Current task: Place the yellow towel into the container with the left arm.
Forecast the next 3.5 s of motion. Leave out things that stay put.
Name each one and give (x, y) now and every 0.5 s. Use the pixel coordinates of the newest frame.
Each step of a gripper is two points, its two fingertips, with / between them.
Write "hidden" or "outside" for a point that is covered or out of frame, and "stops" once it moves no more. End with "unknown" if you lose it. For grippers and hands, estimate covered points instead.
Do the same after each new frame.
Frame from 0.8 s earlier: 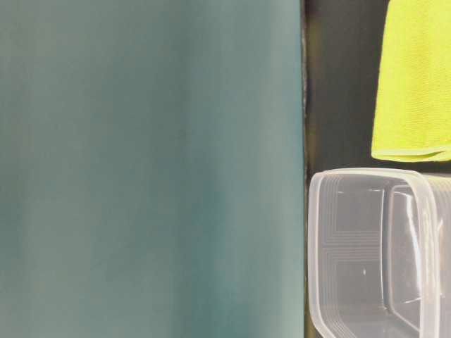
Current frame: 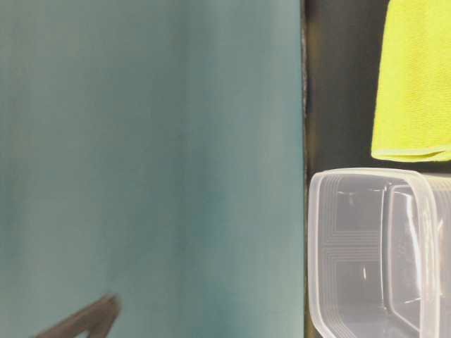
yellow towel: (417, 79) (417, 79) (417, 79) (410, 82) (403, 85) (298, 153) (214, 236) (265, 262)
black robot gripper: (113, 298)/(117, 304) (217, 162)/(221, 169) (394, 29)/(397, 36) (394, 40)/(396, 47) (393, 52)/(393, 59) (282, 137)/(282, 143) (192, 231)/(192, 236) (242, 265)/(242, 270)

